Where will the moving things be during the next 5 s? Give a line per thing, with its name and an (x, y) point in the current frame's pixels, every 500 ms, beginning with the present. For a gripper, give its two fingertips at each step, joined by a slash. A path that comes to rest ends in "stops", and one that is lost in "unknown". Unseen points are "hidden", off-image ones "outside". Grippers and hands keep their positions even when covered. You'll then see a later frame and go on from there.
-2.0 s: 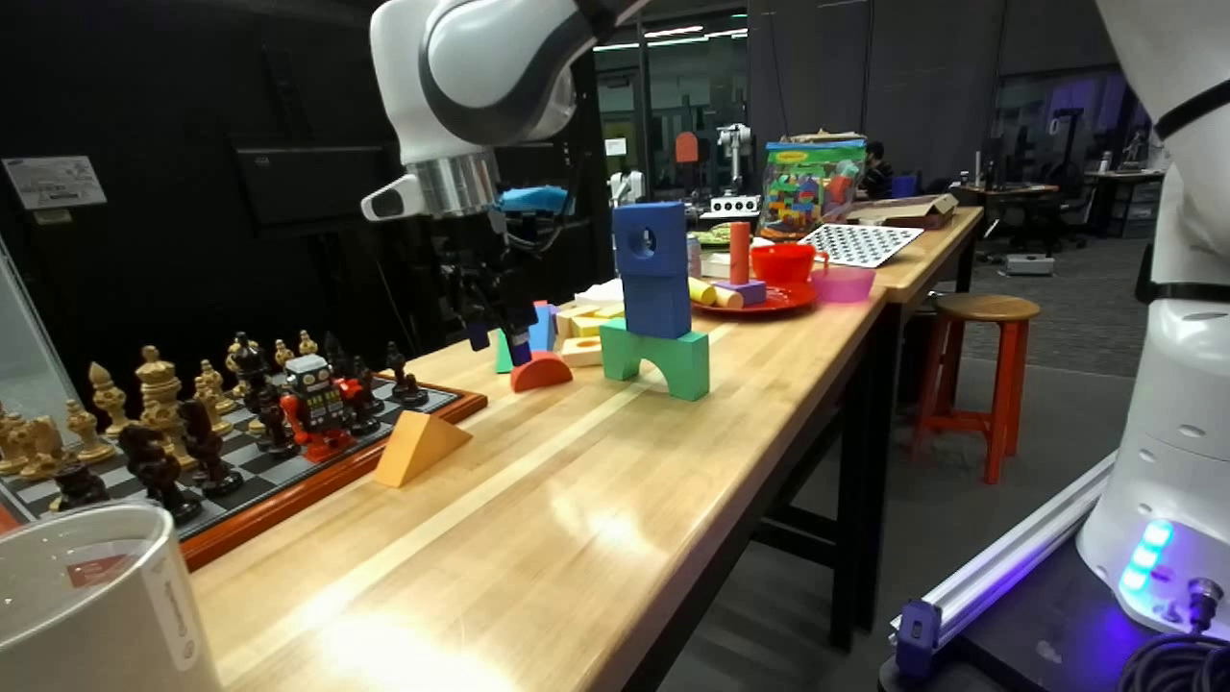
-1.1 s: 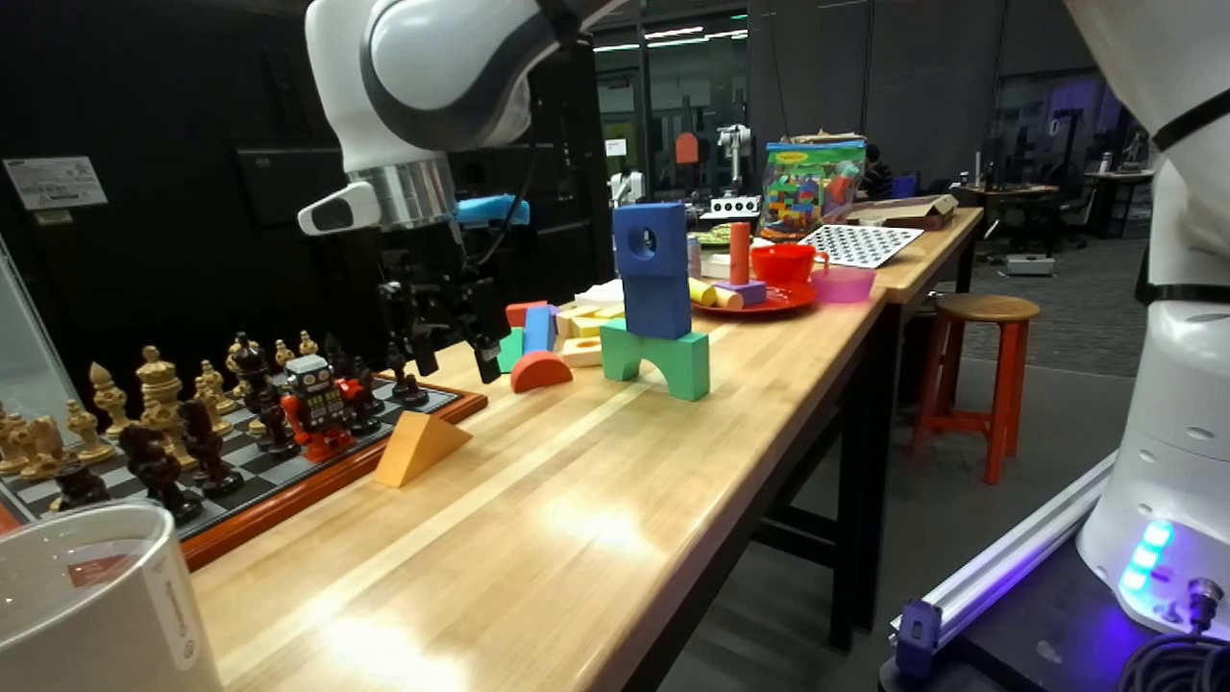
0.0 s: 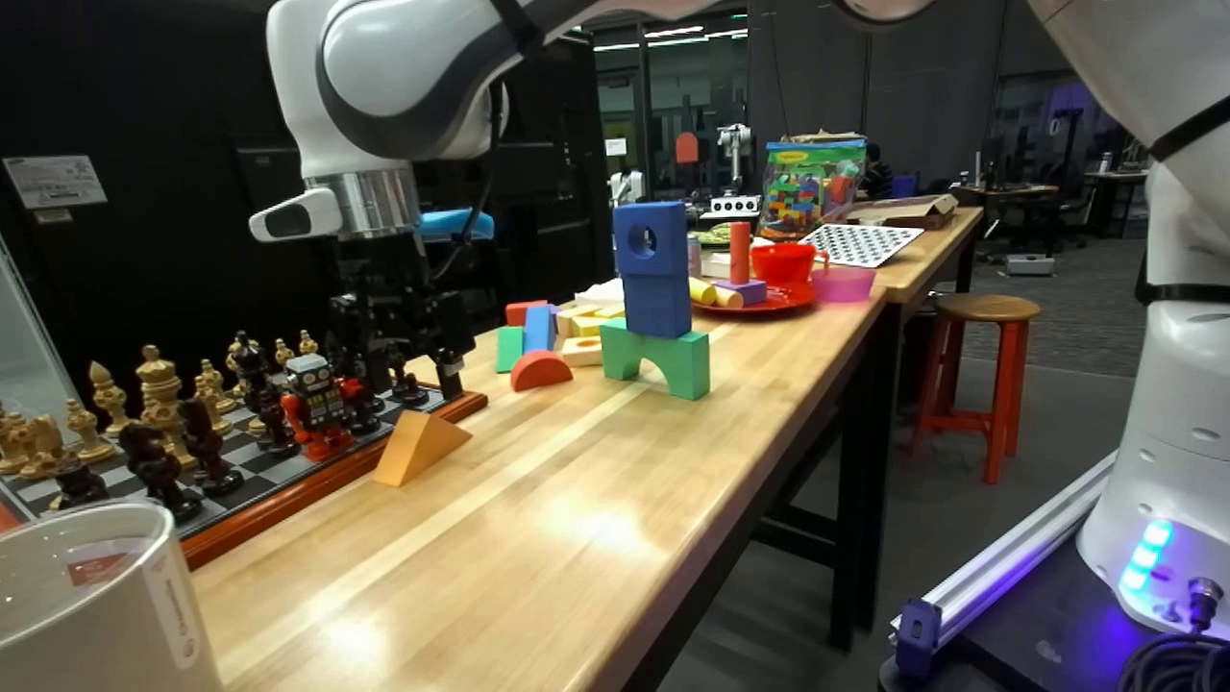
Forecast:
orange triangular block: (419, 446) (419, 446) (419, 446) (420, 446) (438, 448) (440, 437) (430, 378) (421, 310) (409, 240) (422, 195) (469, 185)
black robot gripper: (382, 394)/(454, 398) (366, 412)/(441, 414) (367, 425)/(446, 432) (396, 433)/(450, 442) (423, 438)/(452, 446) (421, 426)/(454, 433) (410, 368)/(445, 376) (404, 300)/(435, 308) (400, 231)/(422, 236) (412, 189)/(428, 191) (463, 175)/(473, 175)

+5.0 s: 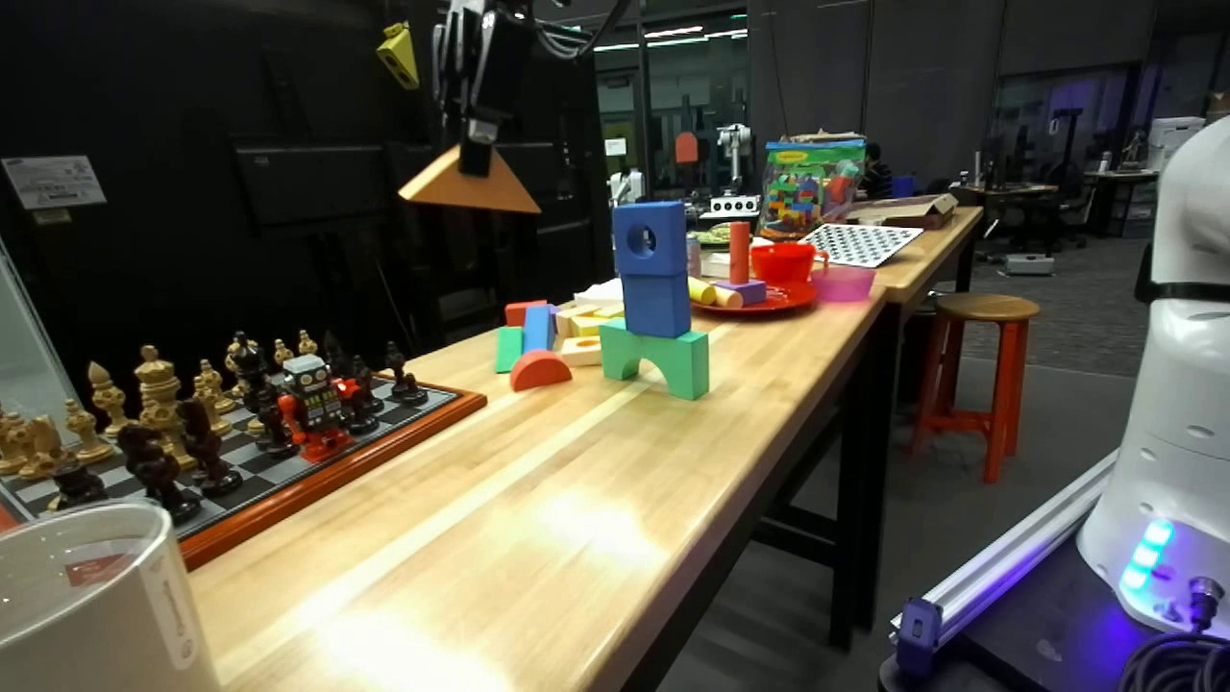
orange triangular block: (469, 185) (523, 179) (557, 186) (533, 196) (480, 190) (495, 173) (515, 148) (536, 118) (556, 106) (578, 103) (607, 110)
black robot gripper: (463, 175)/(473, 175) (517, 168)/(527, 166) (550, 175)/(559, 175) (529, 182)/(531, 184) (482, 177)/(479, 177) (495, 164)/(494, 162) (515, 142)/(514, 138) (535, 112)/(533, 108) (554, 100)/(551, 97) (578, 96)/(573, 92) (609, 102)/(603, 98)

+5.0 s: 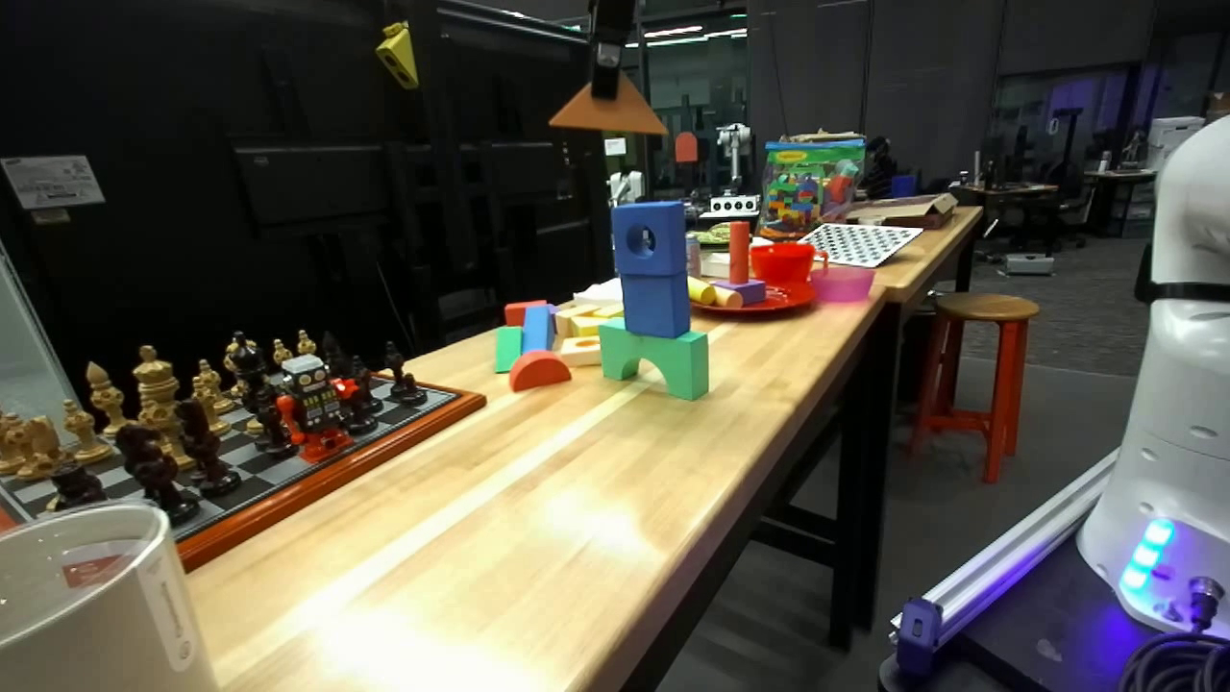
orange triangular block: (607, 110) (629, 122) (640, 135) (639, 129) (639, 125) (649, 123) (659, 122) (666, 119) (666, 116) (658, 118) (647, 125)
black robot gripper: (609, 102)/(603, 98) (631, 114)/(627, 110) (640, 127)/(634, 125) (641, 120)/(633, 117) (643, 113)/(633, 109) (654, 113)/(640, 109) (665, 112)/(647, 108) (674, 110)/(652, 107) (674, 108)/(650, 107) (666, 110)/(641, 109) (655, 117)/(630, 117)

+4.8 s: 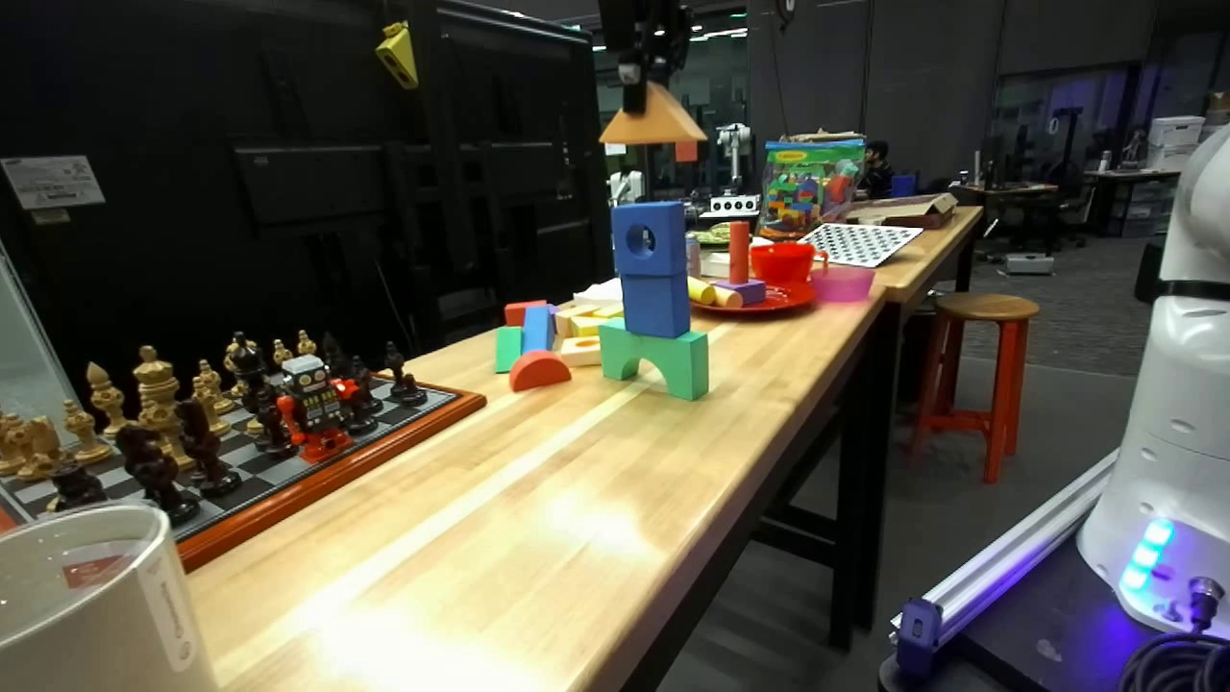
orange triangular block: (652, 119) (640, 134) (638, 145) (638, 152) (638, 160) (640, 172) (642, 178) (642, 185) (642, 186) (630, 191) (540, 351)
blue block with round hole: (650, 238) (650, 238) (650, 238) (650, 238) (650, 238) (650, 238) (650, 238) (650, 238) (648, 239) (640, 244) (606, 338)
solid blue square block: (655, 304) (655, 304) (655, 304) (655, 304) (655, 304) (655, 304) (655, 304) (655, 304) (655, 304) (653, 305) (637, 349)
black robot gripper: (659, 111)/(634, 111) (648, 126)/(623, 126) (644, 137)/(619, 137) (644, 145)/(620, 146) (644, 153)/(621, 155) (646, 165)/(622, 166) (646, 170)/(623, 172) (650, 173)/(620, 175) (655, 161)/(604, 167) (650, 156)/(587, 163) (636, 161)/(578, 169)

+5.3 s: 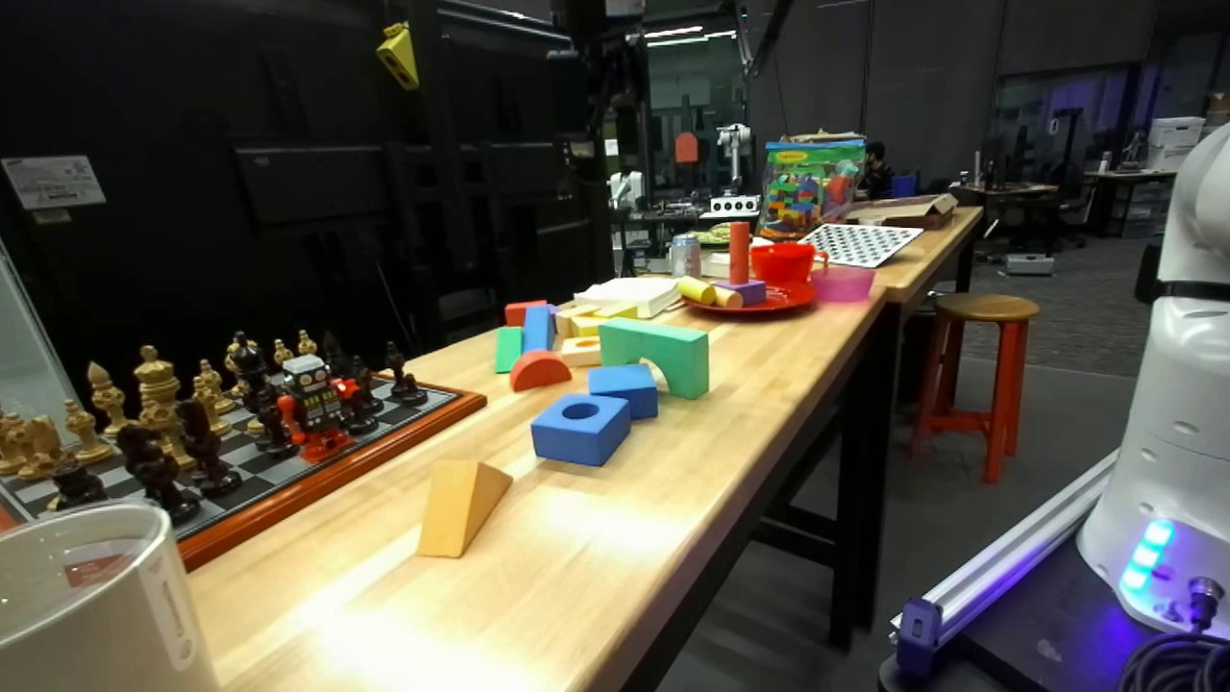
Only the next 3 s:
black robot gripper: (630, 163)/(575, 173) (606, 184)/(558, 189) (598, 228)/(551, 218) (641, 260)/(575, 235) (652, 261)/(577, 225) (647, 265)/(572, 228) (642, 271)/(569, 235)

